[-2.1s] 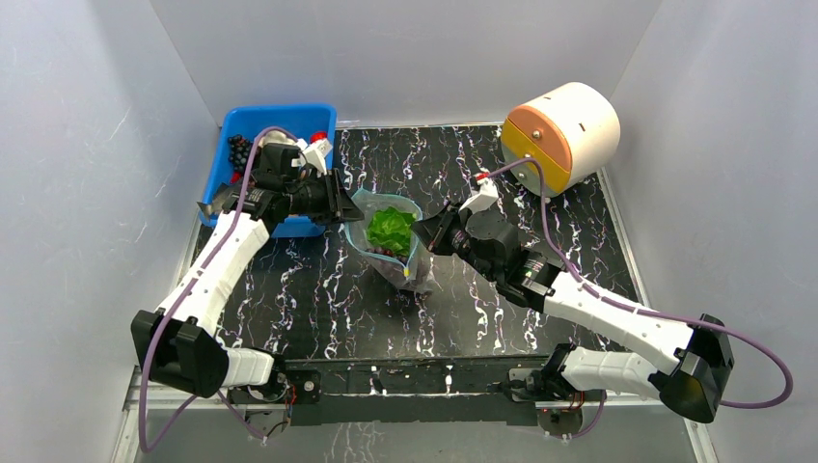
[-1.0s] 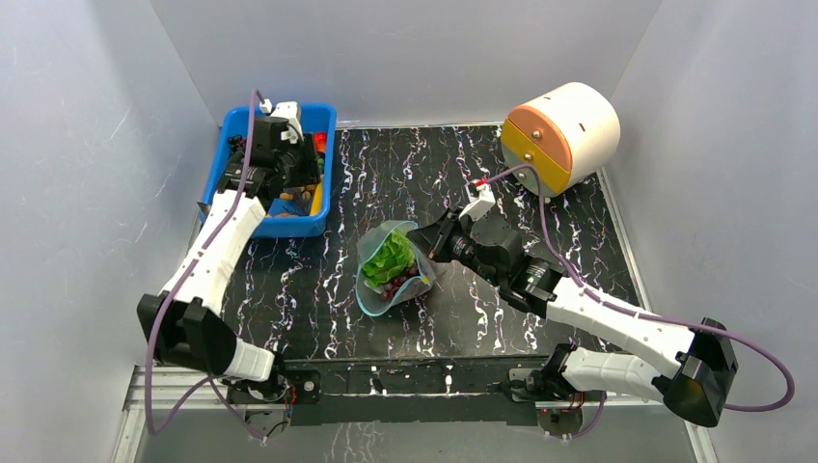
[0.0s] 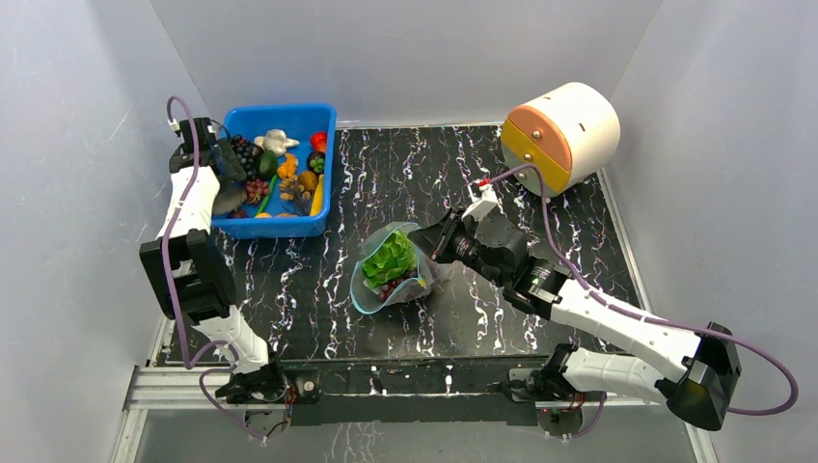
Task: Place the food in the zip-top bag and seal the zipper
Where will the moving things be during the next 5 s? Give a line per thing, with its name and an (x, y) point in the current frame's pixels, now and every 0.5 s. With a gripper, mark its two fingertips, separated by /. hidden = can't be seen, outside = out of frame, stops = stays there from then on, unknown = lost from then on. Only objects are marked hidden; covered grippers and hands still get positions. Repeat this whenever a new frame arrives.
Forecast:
clear zip-top bag with blue zipper: (391, 267) (390, 268) (391, 270) (398, 267) (405, 265) (409, 273) (409, 277) (408, 271) (407, 250) (427, 237) (425, 236)
gray toy fish: (226, 196) (226, 196) (226, 197) (227, 196) (228, 197) (226, 189) (219, 170) (251, 154) (331, 152) (367, 184) (378, 204)
green lettuce: (389, 258) (388, 260) (388, 261) (397, 258) (404, 254) (408, 262) (408, 266) (404, 261) (405, 238) (427, 224) (423, 223)
dark red grapes: (397, 281) (396, 284) (398, 287) (408, 289) (416, 285) (419, 293) (416, 295) (418, 292) (414, 276) (440, 263) (436, 262)
robot's left gripper: (210, 191)/(234, 180) (196, 191)/(224, 181) (212, 202)/(227, 197) (222, 204)/(232, 200) (221, 209)/(230, 206) (225, 200)/(225, 200) (214, 183)/(214, 183) (259, 163)/(259, 163) (322, 170)/(322, 170) (353, 199)/(353, 199) (360, 216)/(360, 216)
robot's right gripper: (411, 233)/(411, 233) (410, 234)/(410, 234) (407, 236)/(407, 236) (418, 232)/(418, 232) (428, 230)/(428, 230) (430, 237)/(430, 237) (430, 243)/(430, 243) (427, 232)/(427, 232) (431, 210)/(431, 210) (447, 202)/(447, 202) (444, 199)/(444, 199)

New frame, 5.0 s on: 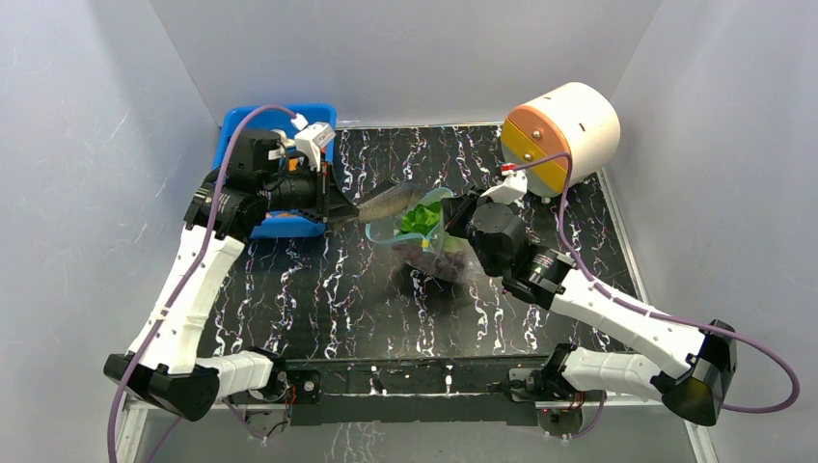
clear zip-top bag with blue zipper: (424, 235) (431, 246) (428, 246) (429, 247) (427, 253) (435, 247) (436, 247) (422, 249) (410, 253) (397, 257) (391, 258)
gray toy fish: (378, 203) (383, 222) (395, 225) (402, 225) (399, 216) (408, 229) (403, 236) (405, 239) (401, 248) (397, 258) (392, 260)
green lettuce: (423, 223) (428, 237) (426, 238) (426, 239) (426, 242) (432, 240) (433, 238) (419, 242) (408, 242) (397, 243) (393, 242)
dark red grapes: (436, 262) (440, 267) (440, 267) (443, 272) (438, 276) (446, 270) (449, 271) (437, 273) (424, 279) (411, 285) (404, 284)
robot's left gripper: (359, 212)/(359, 212) (363, 228)/(363, 228) (373, 231)/(373, 231) (380, 236)/(380, 236) (375, 228)/(375, 228) (372, 240)/(372, 240) (376, 239)/(376, 239) (389, 246)/(389, 246) (391, 251)/(391, 251) (383, 254)/(389, 258) (365, 219)/(379, 229)
robot's right gripper: (444, 200)/(444, 200) (450, 208)/(450, 208) (445, 207)/(445, 207) (438, 211)/(438, 211) (448, 215)/(448, 215) (457, 212)/(457, 212) (452, 212)/(452, 212) (424, 217)/(424, 217) (409, 224)/(409, 224) (404, 224)/(404, 224) (410, 222)/(410, 222)

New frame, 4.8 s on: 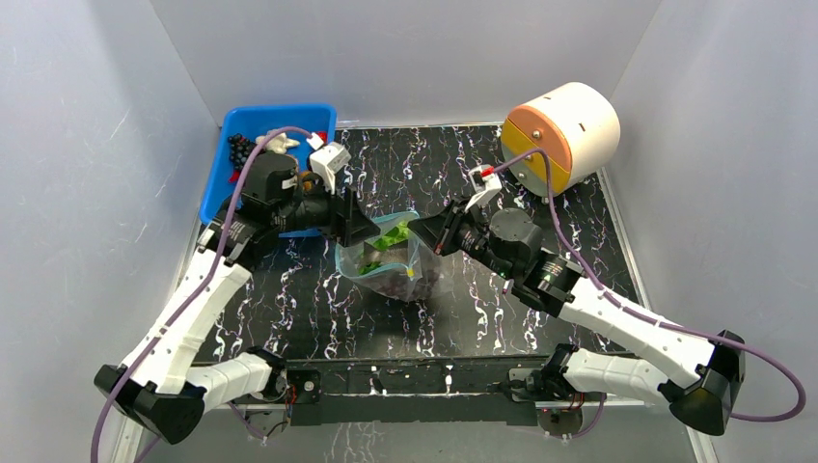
clear zip-top bag with blue zipper: (389, 257) (396, 258) (407, 258) (405, 254) (417, 257) stops
gray toy fish: (390, 261) (396, 260) (407, 260) (405, 256) (414, 258) stops
green lettuce: (390, 242) (397, 242) (405, 242) (402, 239) (414, 240) (420, 244) (414, 244) (416, 240) stops
dark red grapes: (401, 284) (407, 284) (420, 286) (413, 281) (428, 285) stops
robot's left gripper: (365, 220)/(379, 230) (343, 226)/(363, 234) (362, 239)/(362, 239) (383, 219)/(383, 219) (350, 185)/(372, 189) (309, 152)/(331, 154) (278, 176)/(297, 174) (266, 171)/(285, 169) (261, 163)/(282, 163) (263, 167)/(283, 168) (267, 169)/(283, 168)
robot's right gripper: (410, 222)/(410, 222) (416, 221)/(416, 221) (422, 227)/(422, 227) (431, 227)/(431, 227) (434, 225)/(434, 225) (438, 228)/(438, 228) (437, 228)/(437, 228) (434, 226)/(434, 226) (431, 225)/(431, 225) (438, 223)/(438, 223) (440, 222)/(440, 222)

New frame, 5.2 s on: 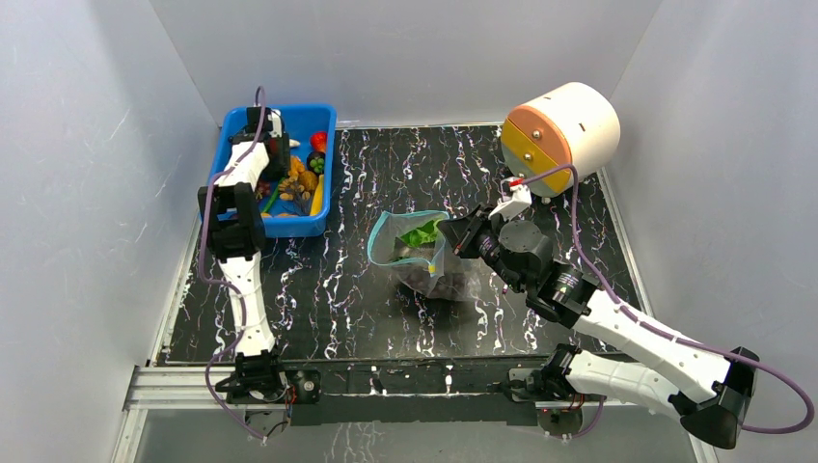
clear zip-top bag with blue zipper: (421, 256) (417, 257) (416, 258) (414, 258) (414, 256) (414, 256) (406, 256) (403, 264) stops
gray toy fish: (418, 257) (414, 260) (413, 260) (411, 261) (410, 260) (410, 260) (407, 262) (408, 270) (402, 263) stops
dark green avocado: hidden (275, 156) (295, 155) (334, 167) (353, 202) (373, 228) (378, 247) (380, 248) (377, 257) (376, 269) (376, 277)
green lettuce: (419, 235) (414, 239) (413, 240) (410, 240) (408, 239) (406, 238) (404, 240) (408, 249) (402, 241) stops
dark red grapes: (435, 283) (431, 284) (430, 286) (429, 286) (429, 284) (429, 284) (422, 283) (416, 293) (419, 288) stops
robot's left gripper: (267, 169)/(283, 169) (266, 163)/(282, 160) (278, 169)/(294, 164) (327, 177)/(343, 178) (351, 213)/(362, 216) (371, 240)/(377, 244) (375, 253)/(383, 255) (371, 258)/(382, 261) (357, 244)/(377, 250) (345, 221)/(368, 226) (326, 198)/(342, 199)
robot's right gripper: (440, 222)/(440, 222) (436, 225)/(436, 225) (433, 227)/(433, 227) (431, 225)/(431, 225) (427, 222)/(427, 222) (423, 221)/(423, 221) (404, 227)/(404, 227) (397, 227)/(397, 227) (403, 224)/(403, 224) (407, 225)/(407, 225) (411, 234)/(411, 234)

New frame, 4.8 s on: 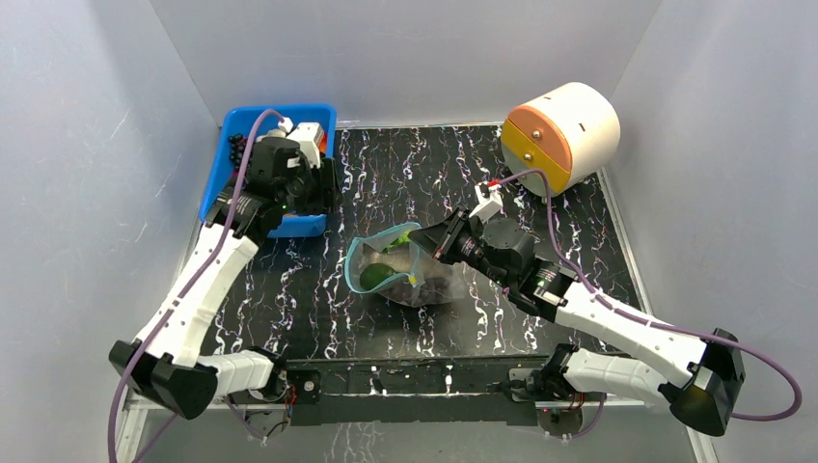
bunch of tan longans on twigs: hidden (295, 193) (295, 193) (295, 193) (296, 193) (297, 194) (293, 193) (289, 190) (282, 181) (289, 177) (298, 173)
robot's left gripper: (326, 198)/(343, 199) (292, 183)/(308, 181) (275, 179)/(289, 176) (283, 174)/(295, 172) (287, 180)/(300, 177) (293, 183)/(298, 182) (289, 180)/(292, 179) (280, 172)/(283, 171) (272, 157)/(276, 156) (265, 142)/(270, 141) (273, 130)/(277, 129)

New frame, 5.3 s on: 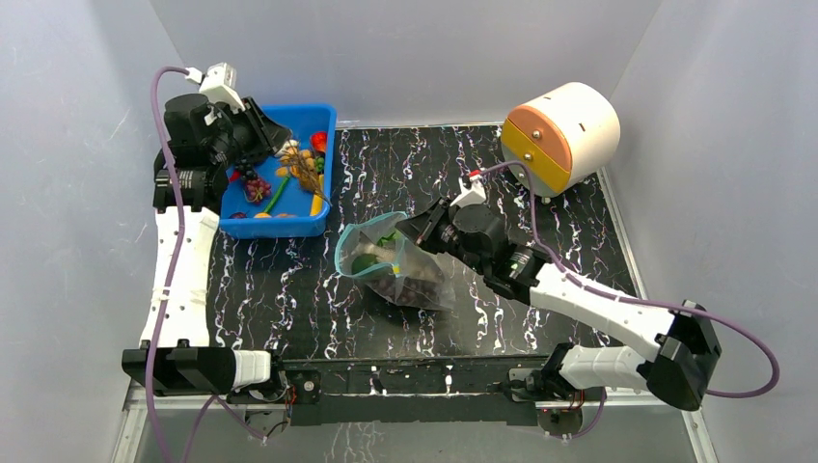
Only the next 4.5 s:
dark green avocado: (366, 265) (362, 251) (362, 245) (358, 244) (359, 246) (358, 244) (360, 246) (362, 250) (362, 256) (351, 268)
bunch of tan longans on twigs: (303, 170) (331, 192) (340, 207) (335, 198) (339, 221) (348, 222) (354, 224) (359, 227) (361, 232) (353, 246)
green lettuce: (395, 243) (411, 251) (414, 251) (412, 250) (413, 249) (412, 248) (413, 247) (414, 246) (412, 244) (392, 236)
dark red grapes: (413, 292) (402, 285) (397, 282) (394, 280) (396, 279) (394, 278) (401, 279) (409, 280) (414, 281) (404, 281)
robot's left gripper: (285, 133)/(289, 132) (319, 157)/(322, 156) (330, 185)/(333, 185) (320, 167)/(323, 166) (338, 195)/(341, 195) (352, 204)/(353, 203) (347, 213)/(353, 211) (329, 204)/(350, 202) (330, 216)/(345, 214) (348, 221)/(351, 220)
robot's right gripper: (399, 223)/(399, 223) (383, 214)/(383, 214) (374, 210)/(374, 210) (371, 213)/(371, 213) (372, 211)/(372, 211) (371, 209)/(371, 209) (367, 215)/(367, 215) (392, 216)/(392, 216) stops

